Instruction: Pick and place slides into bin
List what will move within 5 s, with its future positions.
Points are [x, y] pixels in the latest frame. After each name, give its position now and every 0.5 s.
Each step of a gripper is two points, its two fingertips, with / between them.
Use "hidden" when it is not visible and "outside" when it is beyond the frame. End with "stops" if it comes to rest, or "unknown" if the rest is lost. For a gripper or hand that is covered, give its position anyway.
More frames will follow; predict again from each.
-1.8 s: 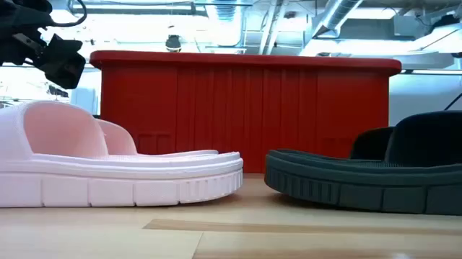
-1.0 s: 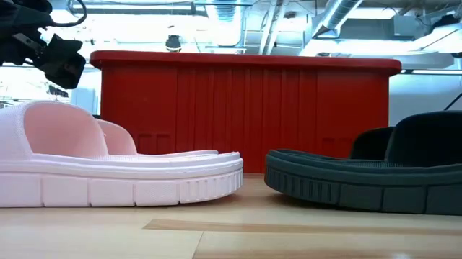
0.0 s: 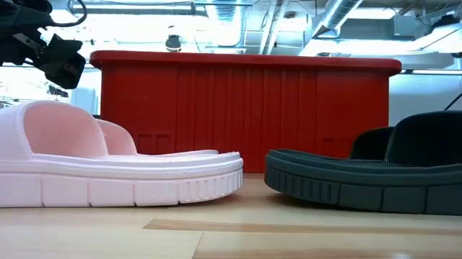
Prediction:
robot's left gripper: [78, 43]/[47, 21] [78, 43]/[47, 21] [78, 43]/[47, 21] [77, 42]/[48, 18] [30, 85]/[23, 53] [8, 123]/[22, 100] [9, 149]/[22, 131] [11, 155]/[25, 136] [6, 174]/[20, 158] [25, 169]/[39, 153] [17, 170]/[25, 158]

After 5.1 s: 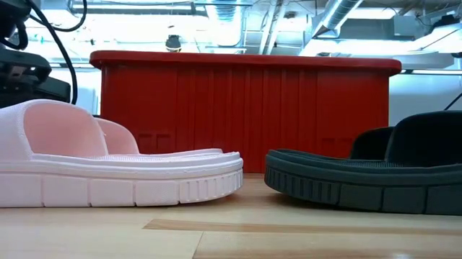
pink slide sandal: [116, 158] [122, 150] [133, 127] [152, 35] hidden [220, 1] [231, 11] hidden hidden hidden hidden
robot's left gripper: [15, 169]/[20, 160] [16, 161]/[16, 160] [39, 104]/[39, 103] [65, 35]/[65, 34] outside outside [189, 3]/[189, 3] [180, 46]/[181, 46] [171, 81]/[171, 81] [177, 82]/[177, 82] [180, 84]/[180, 84]

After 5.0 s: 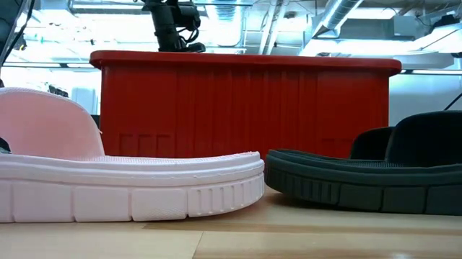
robot's left gripper: [179, 84]/[180, 84] [178, 84]/[179, 84] [175, 85]/[176, 85] [176, 93]/[177, 93] [178, 93]/[179, 93] [178, 93]/[181, 92] [178, 93]/[186, 91] [176, 93]/[185, 92] [172, 93]/[180, 93] stops

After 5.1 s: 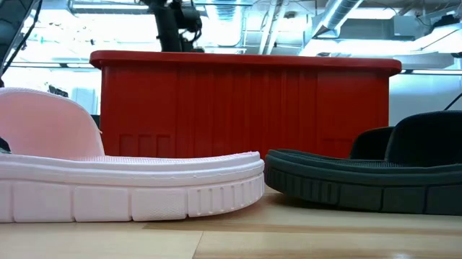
robot's left gripper: [177, 85]/[184, 84] [191, 12]/[198, 7] outside outside outside outside outside outside outside outside outside

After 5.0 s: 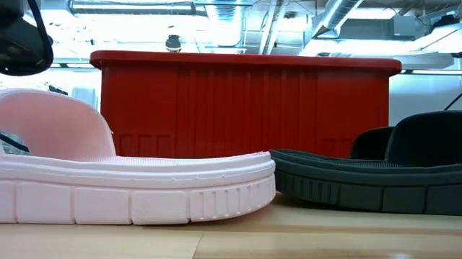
pink slide sandal: [113, 171] [113, 171] [110, 149] [113, 158] [133, 140] hidden hidden hidden hidden [208, 28] [204, 50]
robot's left gripper: outside outside outside outside outside outside outside outside outside [160, 9]/[160, 9] [170, 40]/[170, 40]

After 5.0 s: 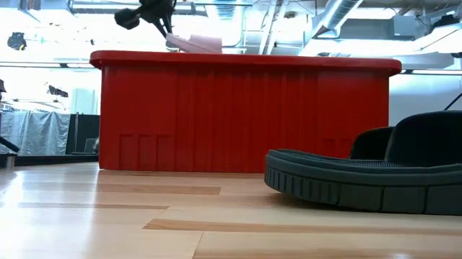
pink slide sandal: [204, 50] [189, 70] hidden hidden hidden hidden hidden hidden hidden hidden hidden
robot's left gripper: [170, 40]/[170, 40] [155, 54]/[155, 54] [161, 75]/[161, 75] [155, 89]/[155, 89] [153, 92]/[153, 92] [158, 97]/[158, 97] [159, 99]/[159, 99] [154, 95]/[154, 95] [154, 94]/[155, 94] [153, 94]/[161, 92] [152, 92]/[165, 88]

